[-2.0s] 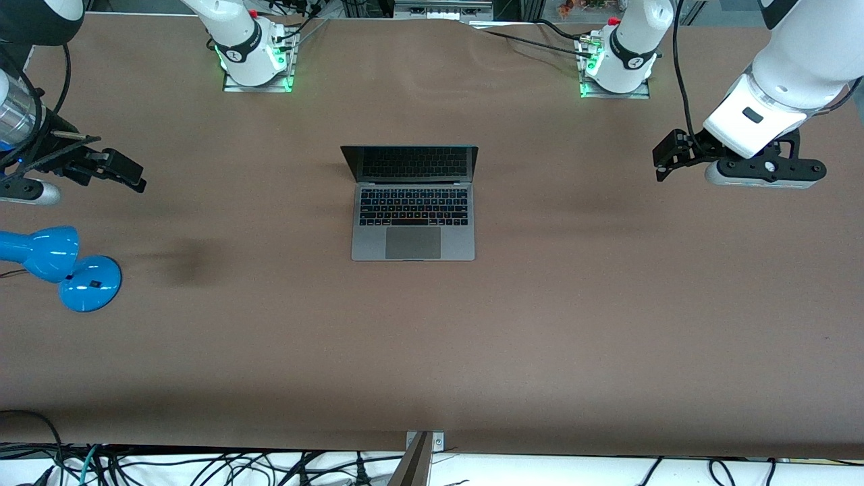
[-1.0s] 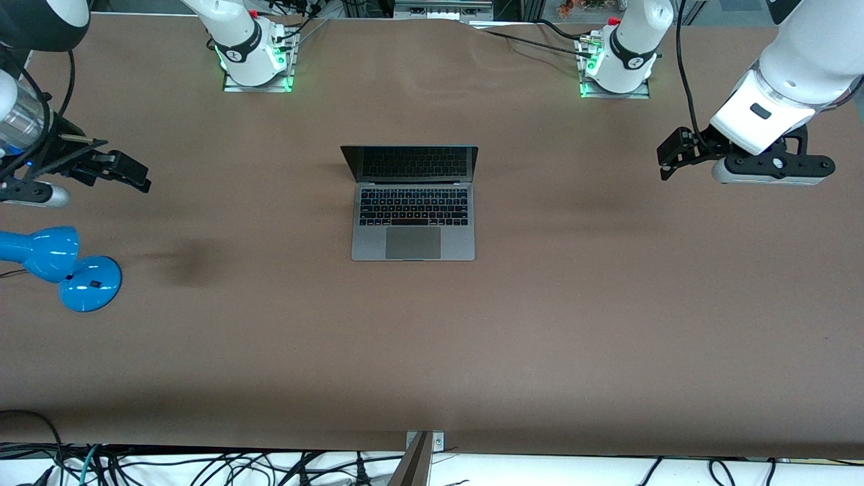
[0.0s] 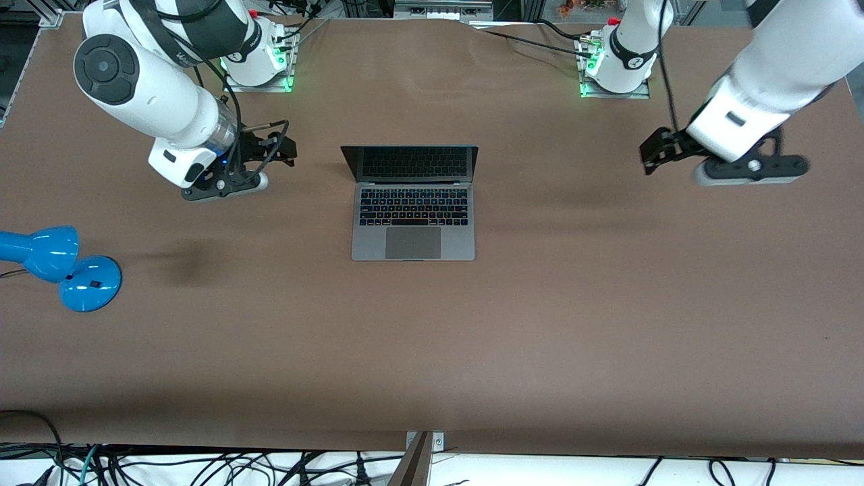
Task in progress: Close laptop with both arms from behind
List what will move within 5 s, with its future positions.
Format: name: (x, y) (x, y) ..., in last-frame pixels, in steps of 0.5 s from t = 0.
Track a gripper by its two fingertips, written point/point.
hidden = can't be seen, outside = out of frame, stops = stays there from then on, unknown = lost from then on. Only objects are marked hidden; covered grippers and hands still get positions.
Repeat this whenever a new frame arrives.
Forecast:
robot's left gripper: (649, 168)/(704, 165) (582, 189)/(628, 183) (536, 193)/(580, 183) (489, 154)/(509, 148) (482, 130)/(483, 130) (478, 145)/(478, 145) (478, 152)/(478, 152) (478, 158)/(479, 158) (478, 170)/(479, 170) (479, 185)/(479, 185) (479, 201)/(479, 200)
robot's right gripper: (246, 172)/(290, 163) (309, 163)/(347, 150) (371, 147)/(377, 146) (371, 148)/(371, 148) (366, 138)/(366, 138) (363, 132)/(364, 132) (346, 152)/(347, 152) (349, 159)/(349, 159) (351, 164)/(351, 164) (355, 176)/(355, 175) (356, 188)/(356, 188)

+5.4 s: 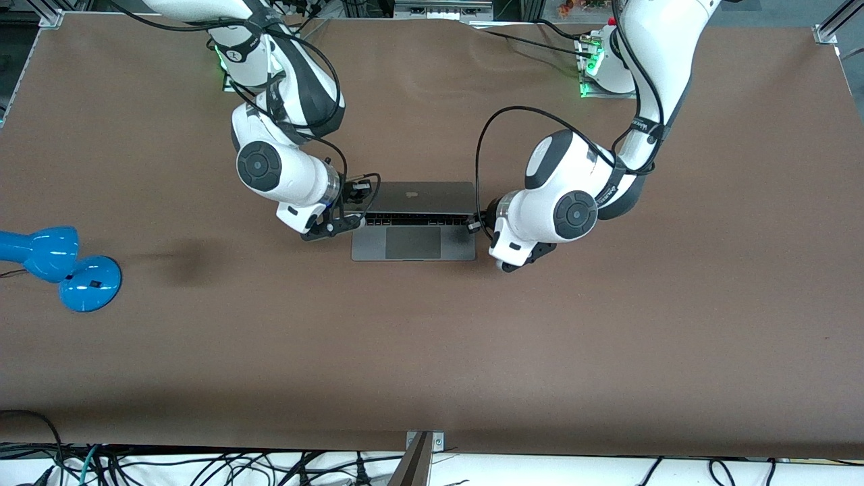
robot's left gripper: (479, 213)/(479, 213) (478, 228)/(479, 228) (478, 233)/(478, 233) (478, 232)/(478, 232) (477, 235)/(477, 235) (474, 239)/(475, 239) (476, 244)/(477, 244) (502, 249)/(527, 239) (532, 217)/(577, 207) (611, 160)/(664, 155) (706, 135)/(763, 134)
robot's right gripper: (358, 200)/(358, 200) (360, 216)/(361, 216) (363, 231)/(364, 231) (358, 244)/(358, 244) (361, 250)/(361, 249) (361, 255)/(361, 255) (349, 267)/(367, 259) (292, 242)/(330, 226) (182, 185)/(233, 172) (96, 137)/(153, 134) (59, 126)/(115, 129)

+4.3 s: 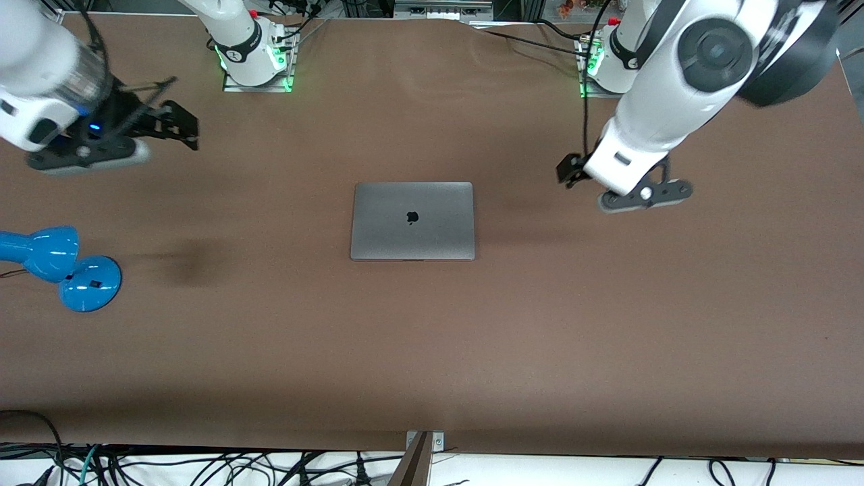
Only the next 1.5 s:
robot's left gripper: (570, 182)/(619, 174) (681, 141)/(738, 137) (714, 121)/(772, 121) (705, 116)/(763, 117)
robot's right gripper: (137, 154)/(192, 146) (65, 126)/(121, 127) (74, 130)/(129, 133) (72, 135)/(126, 139)

